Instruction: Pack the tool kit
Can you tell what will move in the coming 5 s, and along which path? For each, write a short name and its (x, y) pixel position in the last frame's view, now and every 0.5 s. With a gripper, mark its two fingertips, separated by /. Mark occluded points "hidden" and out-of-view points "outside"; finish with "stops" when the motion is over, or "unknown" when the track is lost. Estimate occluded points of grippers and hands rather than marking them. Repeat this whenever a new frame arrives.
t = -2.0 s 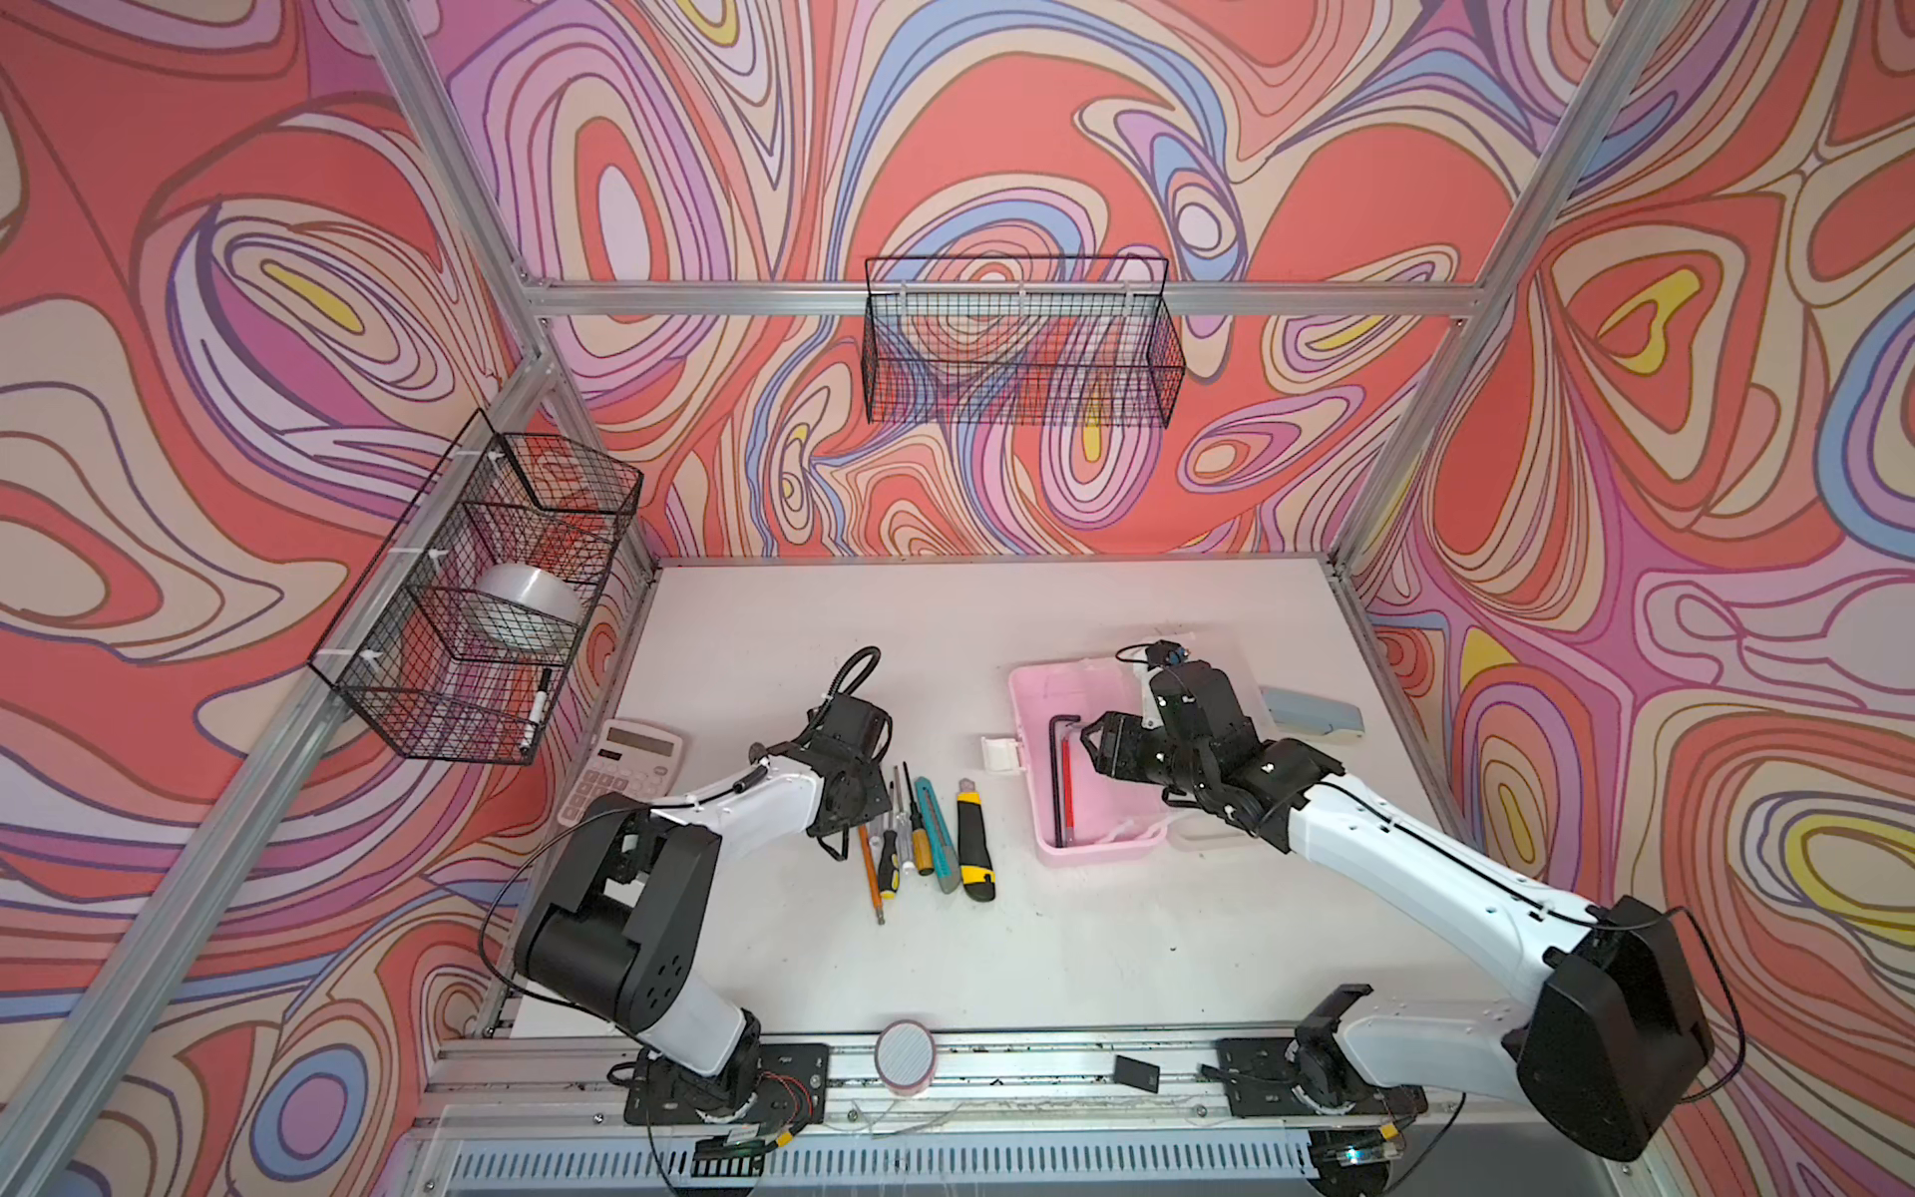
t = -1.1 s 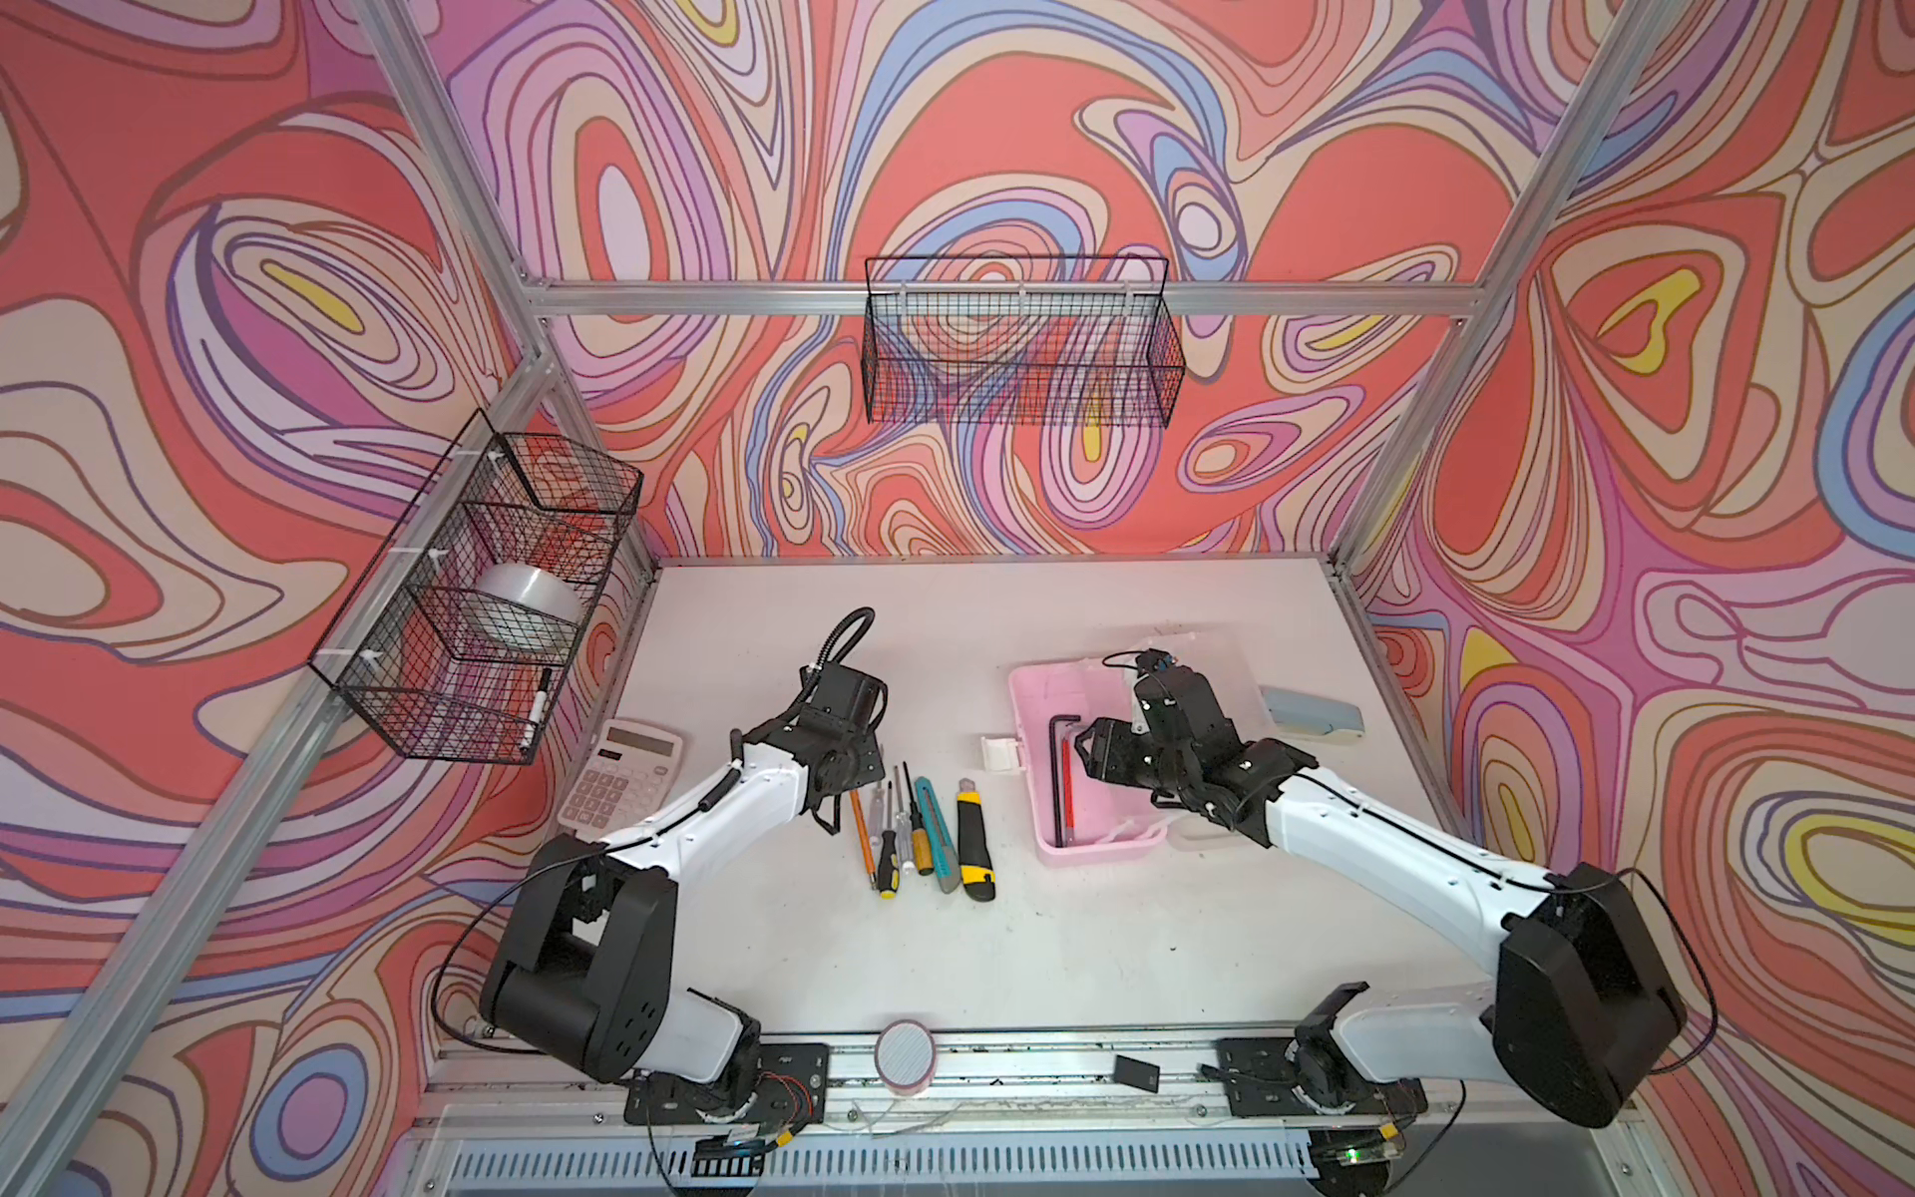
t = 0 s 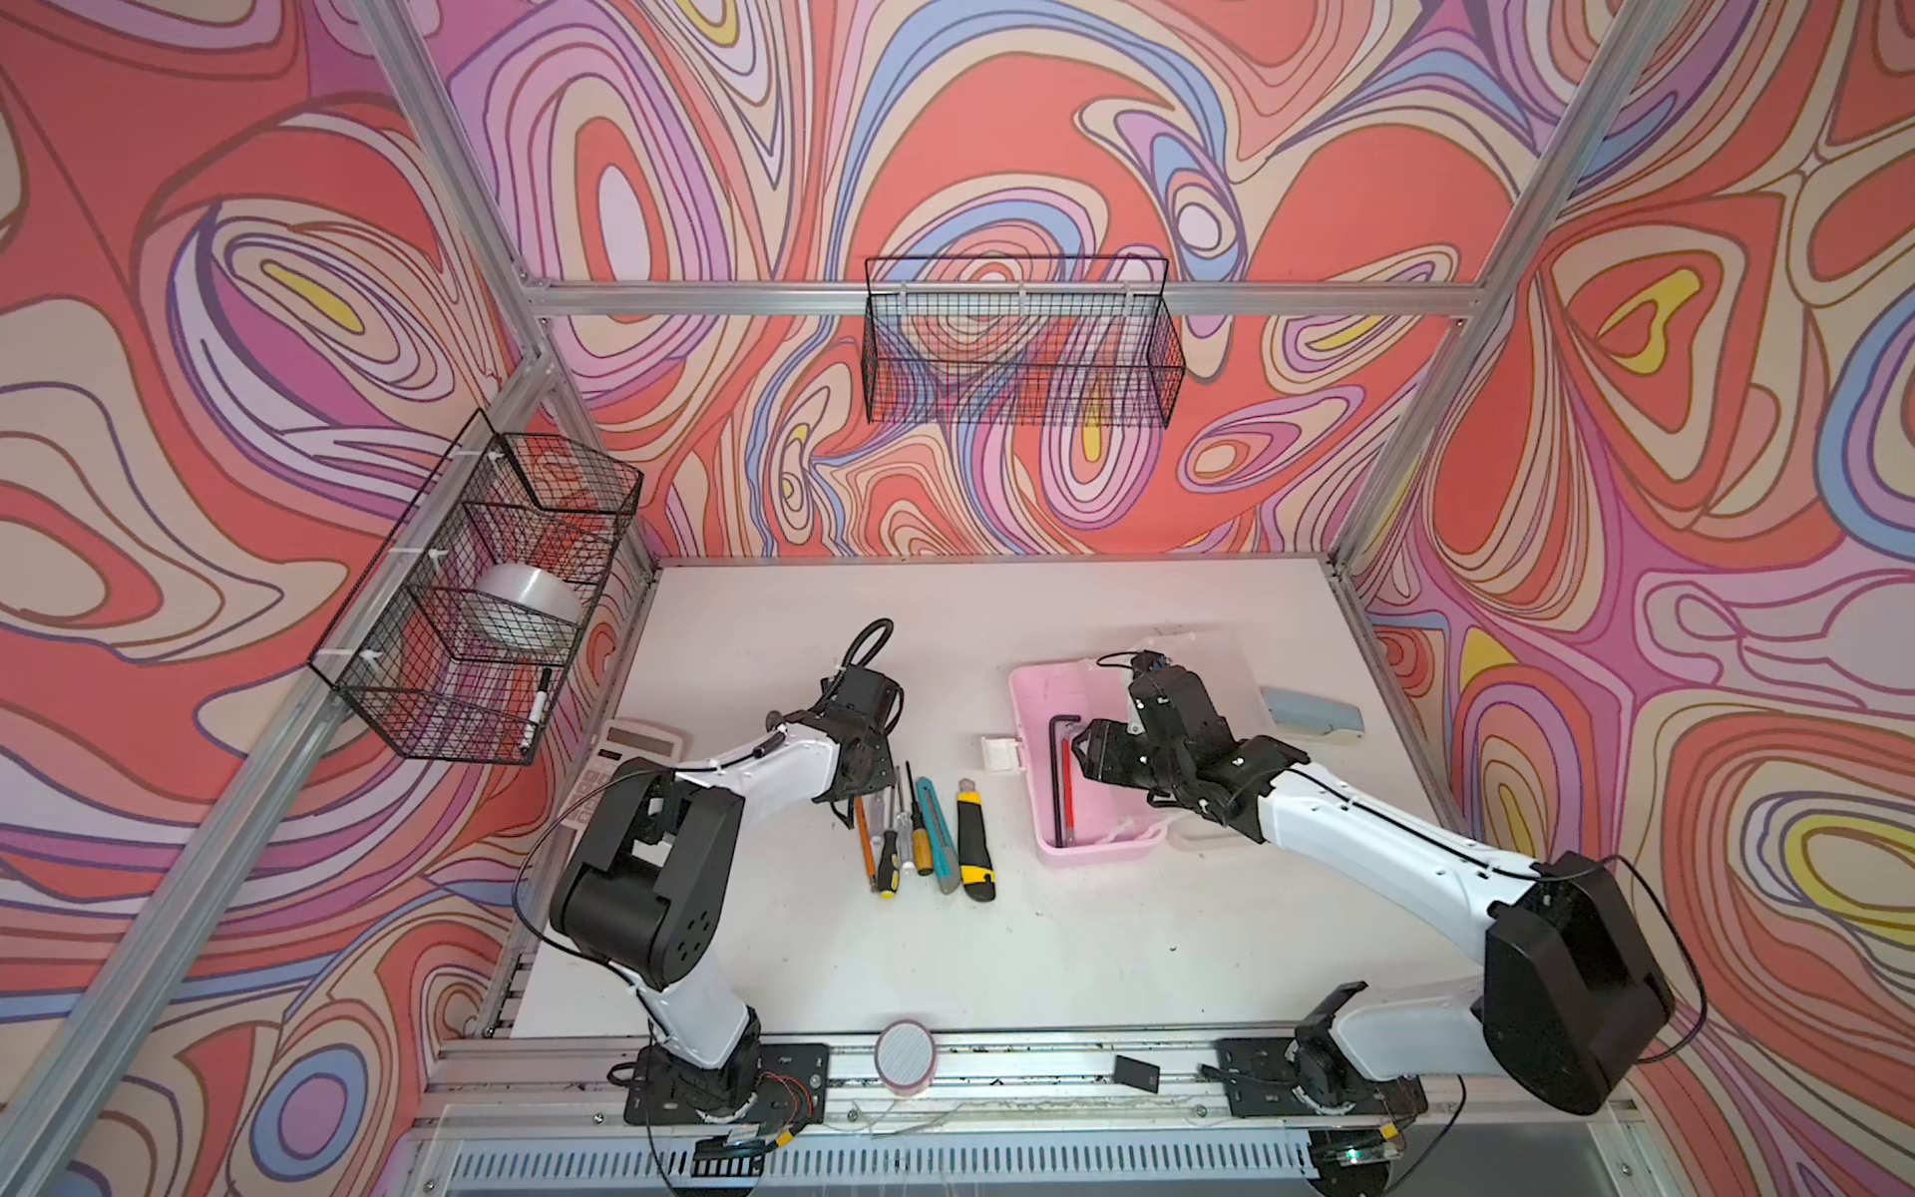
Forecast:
orange hex key: (865, 838) (865, 838) (868, 835) (859, 808) (967, 775) (1035, 785) (1055, 787) (1054, 789) (1049, 790) (1039, 793) (1024, 792)
robot's left gripper: (847, 777)/(867, 772) (853, 788)/(865, 785) (859, 786)/(862, 785) (848, 744)/(851, 743) (962, 696)/(965, 696) (1034, 702)/(1037, 702) (1053, 706)/(1056, 706) (1047, 717)/(1049, 717) (1049, 730)/(1052, 730) (1037, 730)/(1055, 729) (1025, 708)/(1051, 708)
robot's right gripper: (1074, 744)/(1111, 749) (1074, 744)/(1111, 749) (1069, 738)/(1106, 743) (1070, 736)/(1108, 741) (1104, 703)/(1143, 712) (1124, 714)/(1164, 724) (1130, 726)/(1171, 736) (1133, 726)/(1174, 736) (1132, 726)/(1173, 736) (1130, 725)/(1172, 735) (1123, 704)/(1163, 711)

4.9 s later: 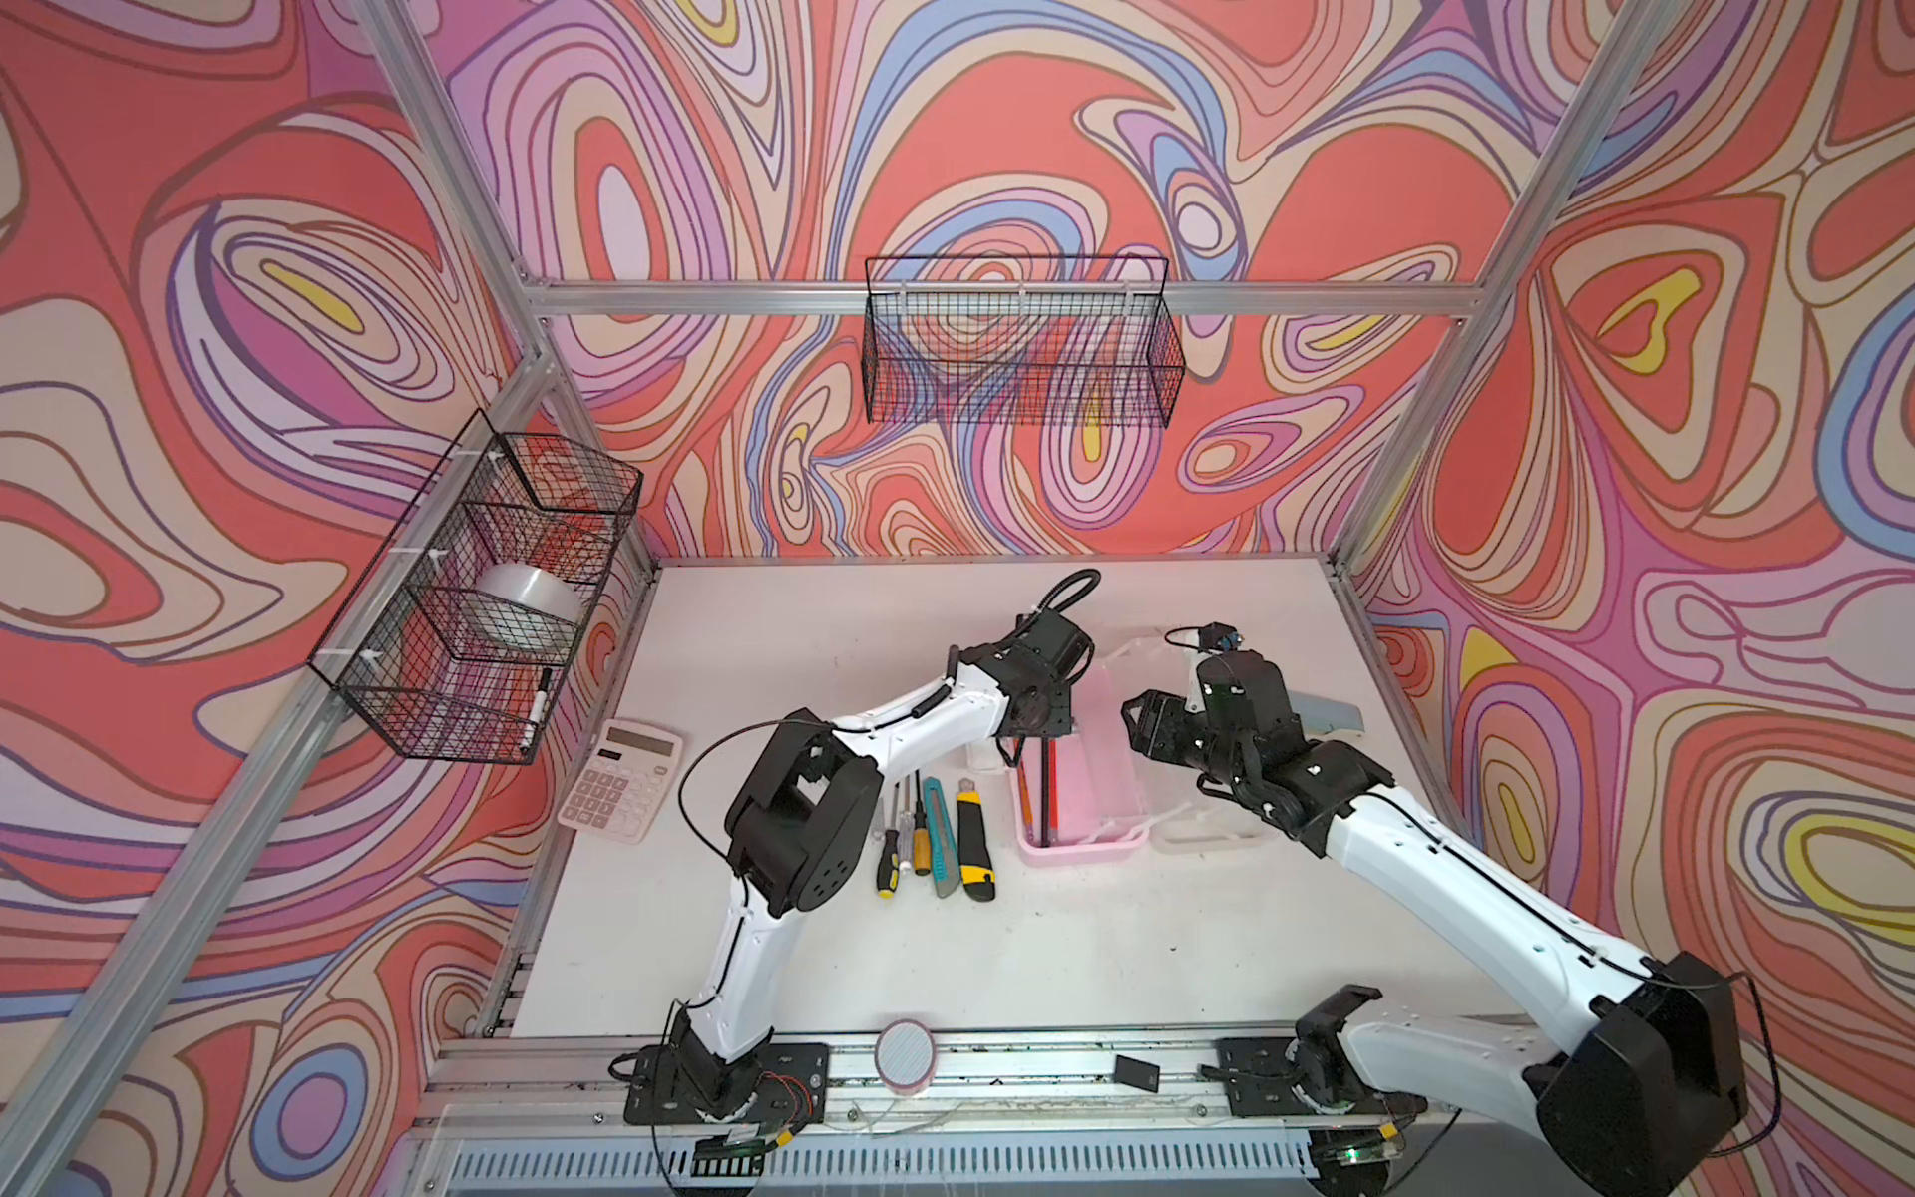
yellow and black utility knife: (972, 841) (972, 841) (972, 841) (972, 841) (972, 841) (972, 841) (972, 841) (976, 841) (976, 841) (976, 826) (1030, 769)
robot's left gripper: (1028, 715)/(1053, 715) (914, 709)/(949, 708) (831, 825)/(866, 817) (837, 831)/(876, 817) stops
robot's right gripper: (1125, 708)/(1166, 716) (1058, 696)/(1100, 695) (946, 822)/(995, 806) (942, 854)/(983, 845) (954, 844)/(988, 839) (951, 846)/(985, 840) (954, 845)/(986, 841) (959, 847)/(989, 843) (959, 844)/(984, 841) (956, 828)/(980, 824) (1026, 749)/(1052, 747)

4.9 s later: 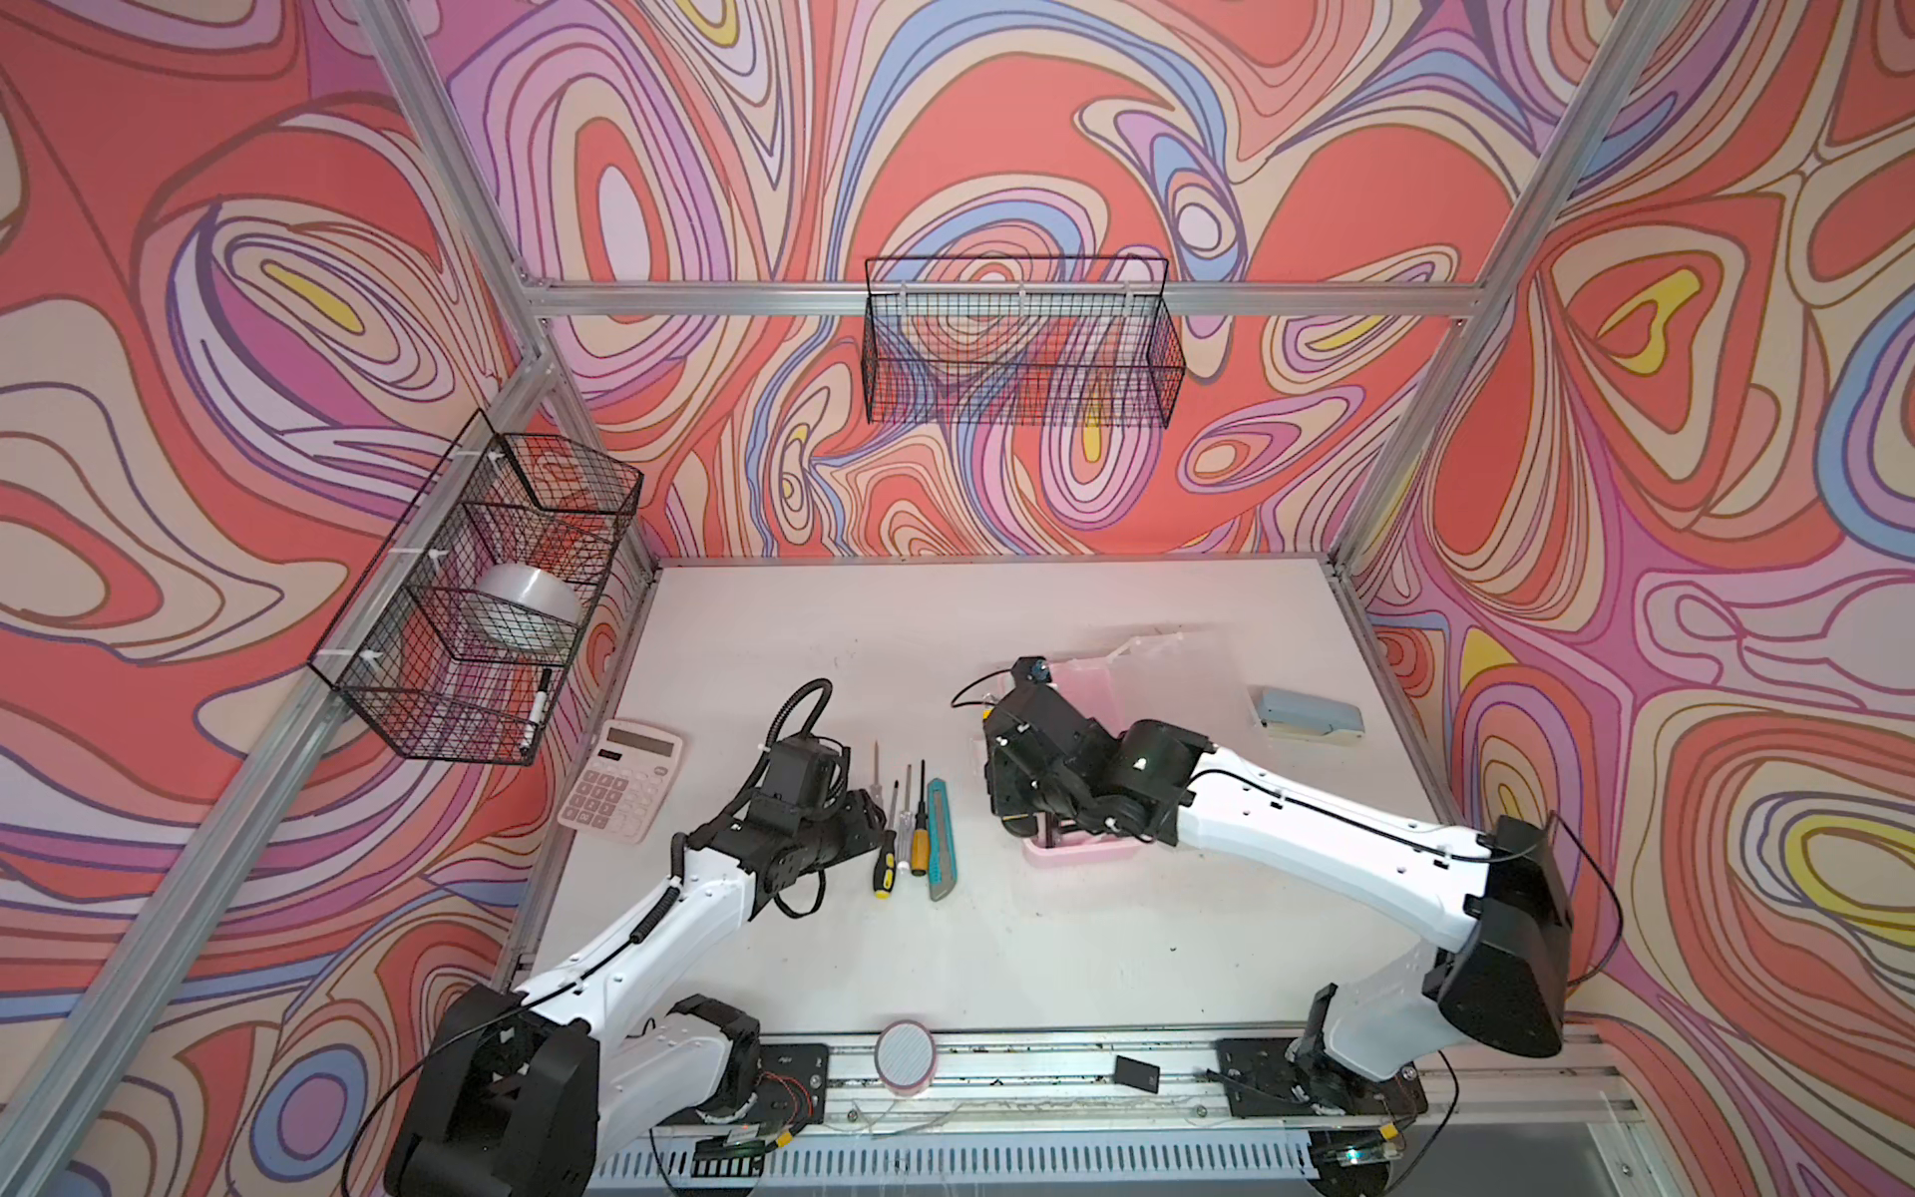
yellow and black utility knife: (1008, 772) (1117, 759) stops
robot's right gripper: (991, 769)/(1017, 766) (1116, 749)/(1143, 749) (1110, 744)/(1140, 743) (1083, 707)/(1117, 705) (946, 786)/(986, 775) (929, 831)/(960, 821) stops

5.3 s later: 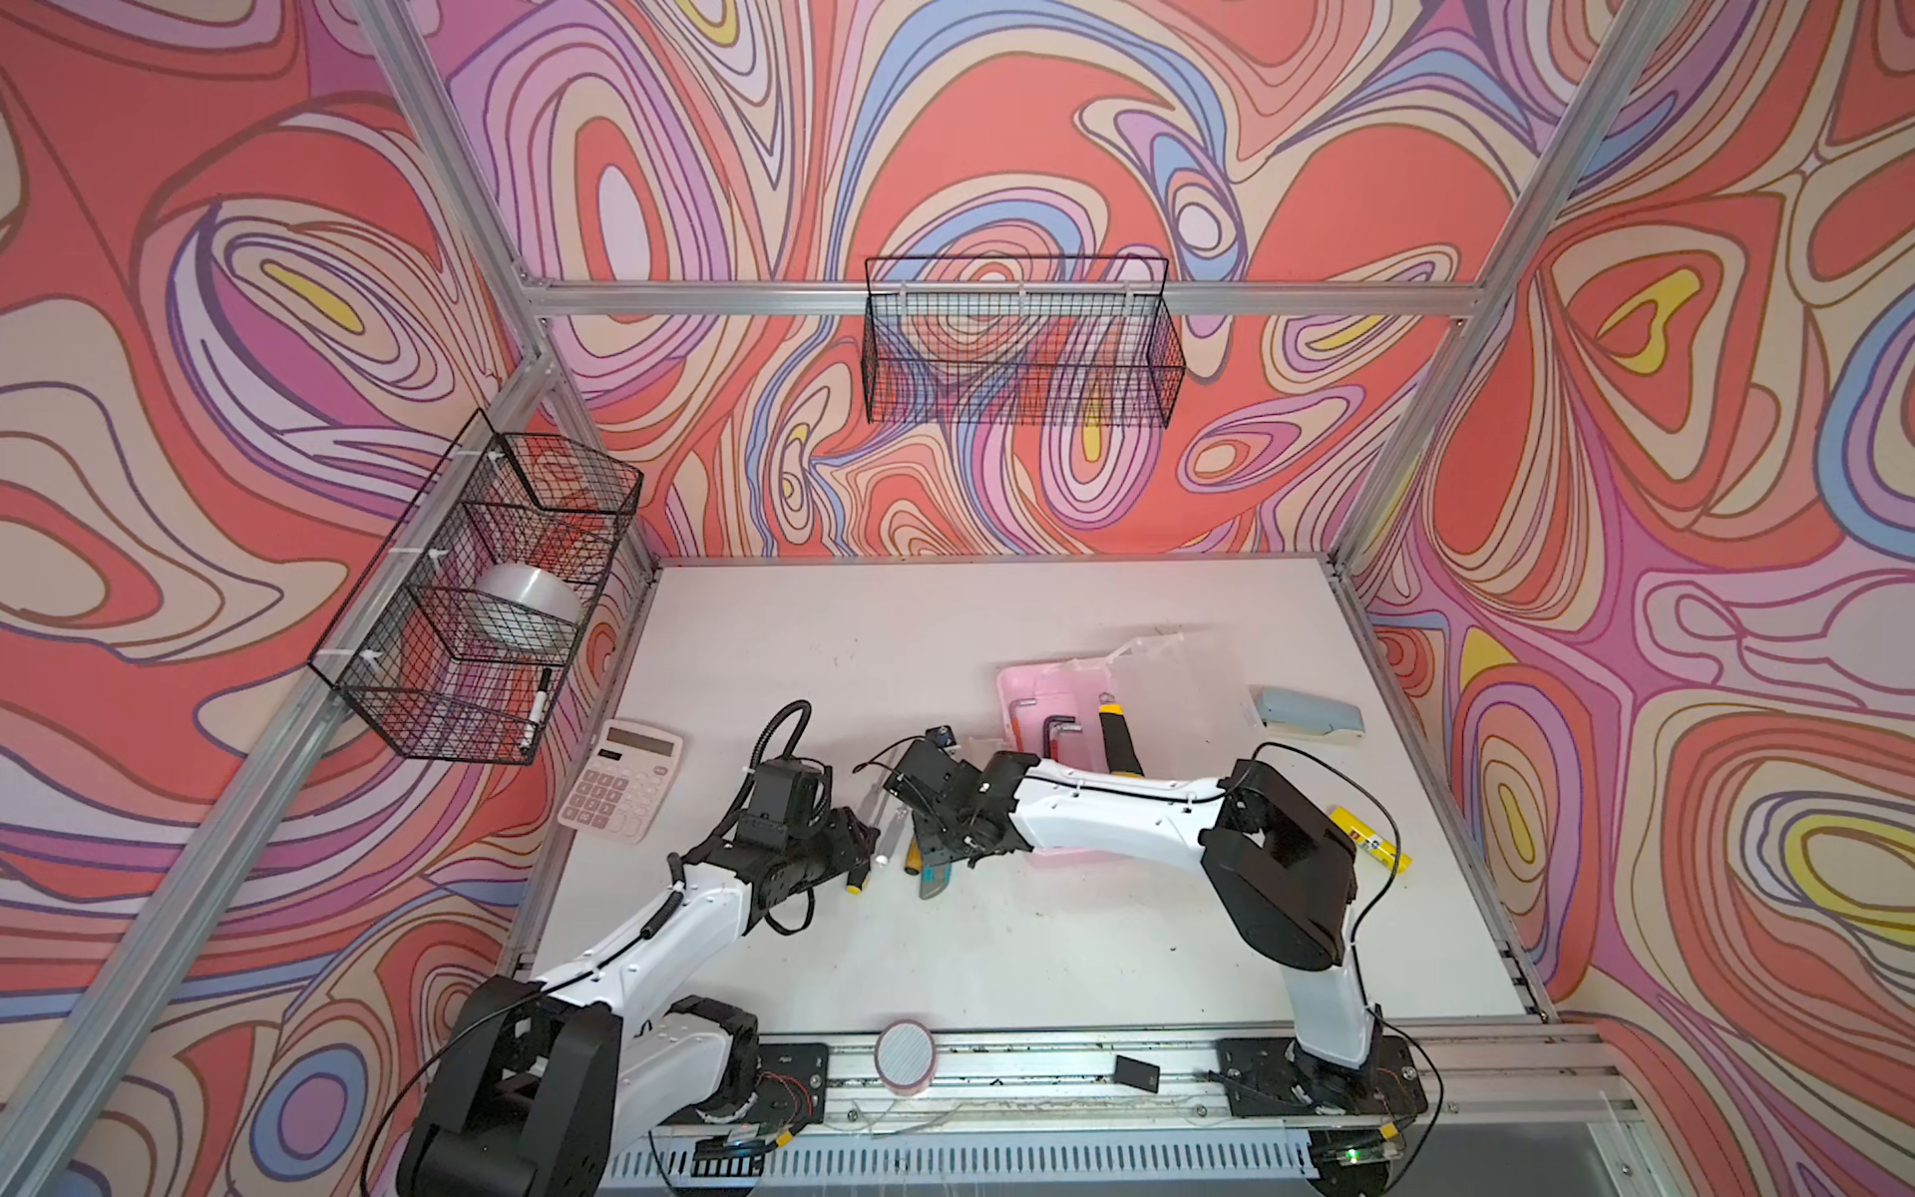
teal utility knife: (937, 838) (937, 838) (942, 841) (946, 841) (956, 816) (1026, 779) (1121, 743) (1146, 746) (1179, 748) stops
robot's right gripper: (930, 838)/(961, 829) (924, 839)/(954, 830) (927, 837)/(952, 830) (935, 837)/(952, 831) (935, 826)/(953, 820) (1024, 737)/(1045, 733) (1113, 728)/(1132, 724) (1120, 729)/(1160, 720) (1078, 710)/(1116, 705) (1027, 752)/(1063, 747) (1034, 755)/(1069, 749)

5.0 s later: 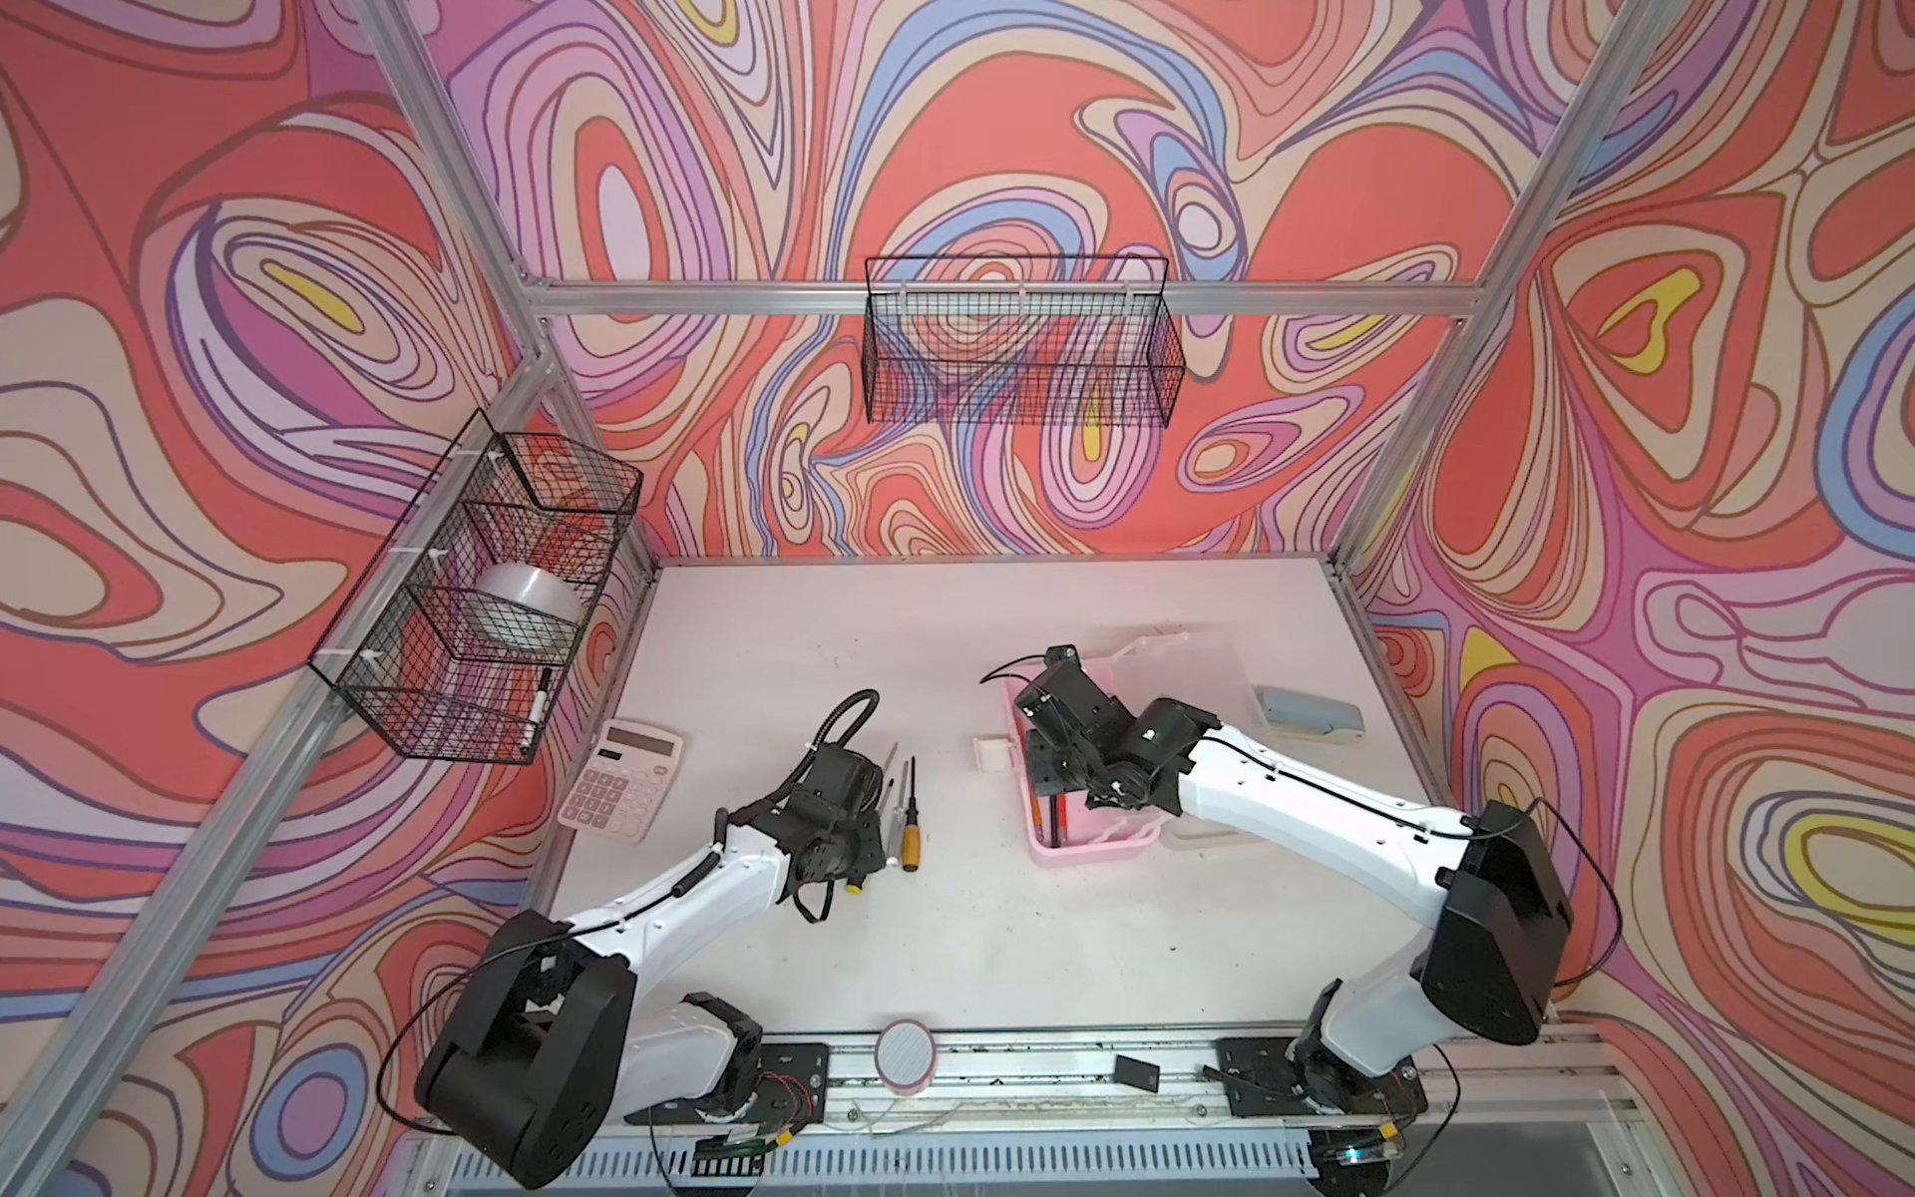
black and yellow screwdriver: (871, 823) (871, 823) (871, 823) (883, 805) (928, 739) (1077, 686) (1140, 673) hidden hidden hidden (1200, 733)
robot's left gripper: (847, 850)/(874, 845) (851, 860)/(875, 856) (856, 859)/(873, 857) (855, 844)/(871, 841) (923, 756)/(939, 753) (1065, 699)/(1081, 697) (1161, 704)/(1178, 701) (1170, 716)/(1187, 711) (1188, 734)/(1203, 729) (1186, 735)/(1214, 726) (1127, 727)/(1171, 720)
robot's right gripper: (1034, 755)/(1069, 749) (1041, 761)/(1076, 755) (1049, 764)/(1084, 759) (1052, 755)/(1087, 750) (1131, 692)/(1169, 695) (1208, 699)/(1247, 709) (1237, 700)/(1277, 713) (1235, 711)/(1274, 723) (1243, 714)/(1282, 727) (1239, 716)/(1280, 729) (1203, 716)/(1239, 725)

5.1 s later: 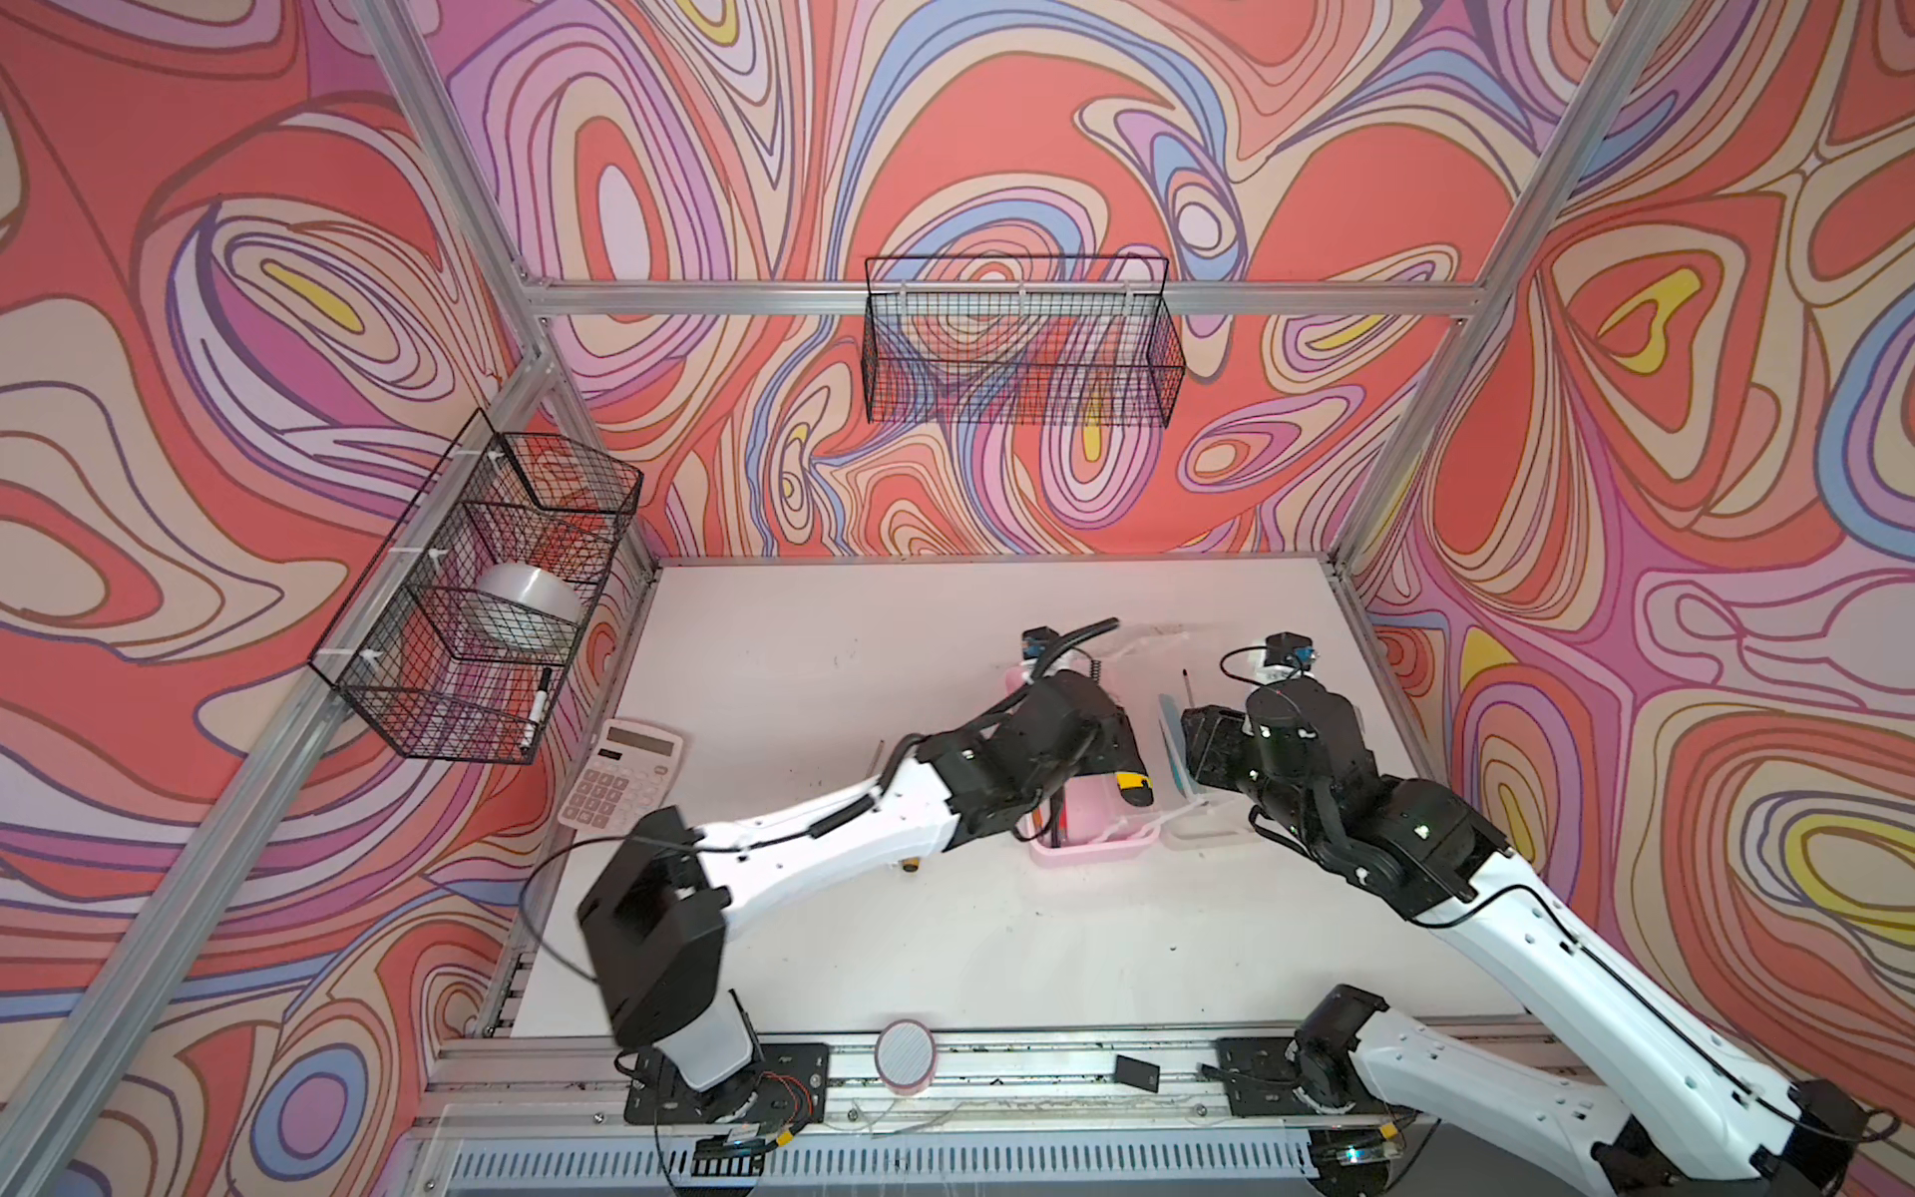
robot's left gripper: (1079, 721)/(1122, 715) (838, 784)/(883, 769) (817, 792)/(848, 782) (835, 801)/(864, 793) (848, 799)/(873, 794) (858, 795)/(866, 793) (858, 776)/(858, 776) (813, 773)/(851, 759) (769, 840)/(804, 811) (787, 864)/(817, 835) (790, 862)/(819, 833)
robot's right gripper: (1184, 715)/(1218, 722) (999, 764)/(1032, 761) (981, 763)/(1015, 761) (1007, 753)/(1041, 753) (1014, 749)/(1047, 750) (1012, 746)/(1045, 747) (1028, 731)/(1060, 734) (947, 716)/(983, 710) (858, 769)/(885, 756) (853, 786)/(876, 772) (857, 792)/(878, 779)

